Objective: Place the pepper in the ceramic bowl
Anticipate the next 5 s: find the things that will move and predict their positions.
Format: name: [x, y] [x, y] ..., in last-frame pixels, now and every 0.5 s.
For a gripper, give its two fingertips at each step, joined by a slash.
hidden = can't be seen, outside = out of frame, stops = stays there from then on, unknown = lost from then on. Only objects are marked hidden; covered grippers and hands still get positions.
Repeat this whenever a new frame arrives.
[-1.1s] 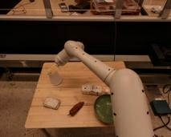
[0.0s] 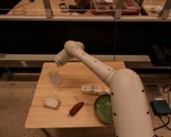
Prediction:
robot's right gripper: [55, 62]/[50, 74] [55, 62]/[50, 74] [55, 62]/[50, 74] [56, 62]/[50, 74] [64, 63]/[54, 75] [65, 64]/[54, 75] [72, 68]/[57, 77] [80, 88]/[60, 95] [83, 112]/[59, 113] [85, 115]/[63, 115] [90, 110]/[70, 108]

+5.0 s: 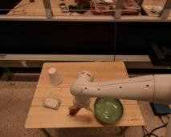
dark red pepper: [76, 109] [76, 109] [76, 109] [76, 109] [76, 109] [76, 108] [77, 104] [92, 102] [108, 109] [110, 111] [107, 108]
robot's right gripper: [90, 110]/[70, 108] [87, 106]/[67, 104] [88, 105]/[68, 103] [88, 105]/[70, 102] [86, 108]/[70, 106] [79, 109]/[72, 108] [78, 104]/[73, 103] [92, 99]/[87, 98] [110, 110]/[104, 108] [111, 110]/[104, 107] [113, 110]/[95, 103]

